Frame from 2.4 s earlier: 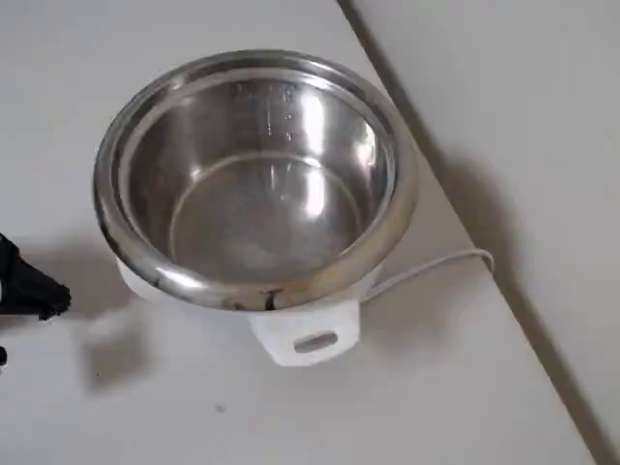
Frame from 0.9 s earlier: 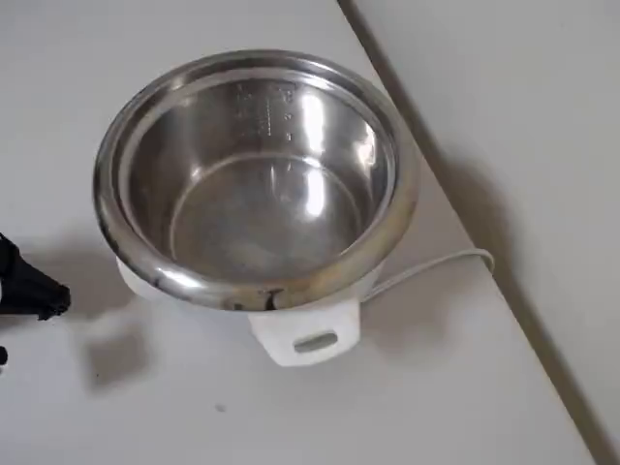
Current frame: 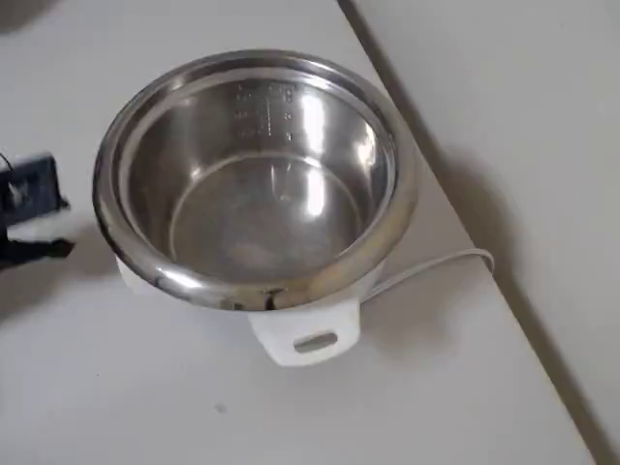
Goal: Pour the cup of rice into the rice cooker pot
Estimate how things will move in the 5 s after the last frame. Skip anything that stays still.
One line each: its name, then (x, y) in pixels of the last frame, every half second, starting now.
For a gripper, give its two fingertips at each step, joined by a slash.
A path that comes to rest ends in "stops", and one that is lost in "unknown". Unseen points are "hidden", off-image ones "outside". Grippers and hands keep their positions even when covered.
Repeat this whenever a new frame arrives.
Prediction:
clear plastic cup: hidden hidden hidden hidden hidden hidden hidden hidden hidden (171, 12) (196, 13)
white rice: hidden hidden hidden hidden hidden hidden hidden hidden hidden (174, 19) (195, 19)
black robot gripper: (73, 247)/(67, 204) (93, 186)/(33, 132) (120, 191)/(70, 139) (147, 196)/(108, 146) (174, 201)/(145, 153) (178, 192)/(152, 148) (186, 172)/(162, 134) (196, 151)/(174, 118) (199, 99)/(171, 73) (200, 39)/(165, 21) (220, 29)/(192, 0)

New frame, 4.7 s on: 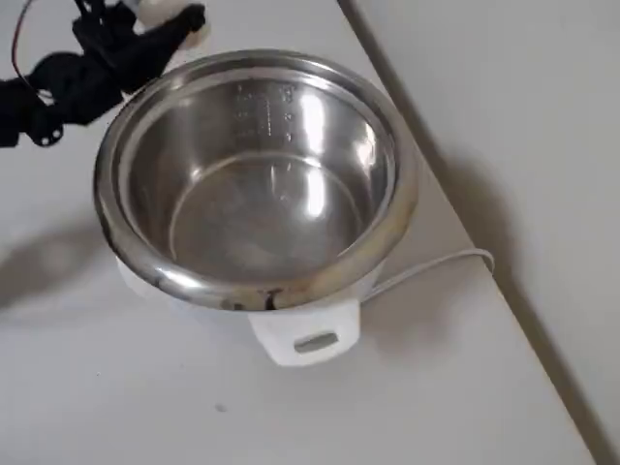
clear plastic cup: (171, 12) (213, 13) (254, 15) (265, 25) (269, 37) (272, 46) (273, 49) (274, 52) (274, 55) hidden hidden
white rice: (174, 19) (210, 19) (245, 19) (260, 69) (269, 132) (274, 179) (270, 202) (267, 217) stops
black robot gripper: (201, 15)/(163, 0) (233, 38)/(211, 0) (266, 60)/(259, 0) (269, 68)/(279, 2) (264, 74)/(292, 5) (262, 79)/(301, 11) (262, 84)/(304, 22) (263, 86)/(307, 35) (255, 67)/(292, 34) (231, 22)/(250, 10) (220, 32)/(225, 22)

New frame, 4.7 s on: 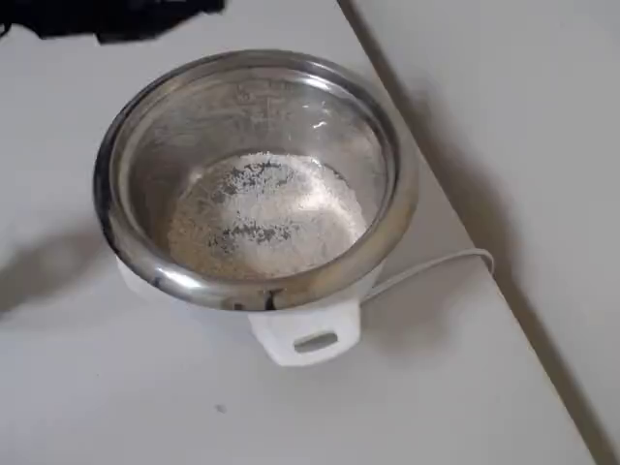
black robot gripper: (222, 4)/(232, 0) (219, 51)/(219, 36) (215, 98)/(206, 72) (212, 144)/(193, 108) (215, 134)/(188, 97) (217, 124)/(183, 86) (162, 143)/(132, 98) (92, 169)/(70, 116) (22, 195)/(8, 135) (30, 249)/(26, 206) (37, 304)/(44, 278)

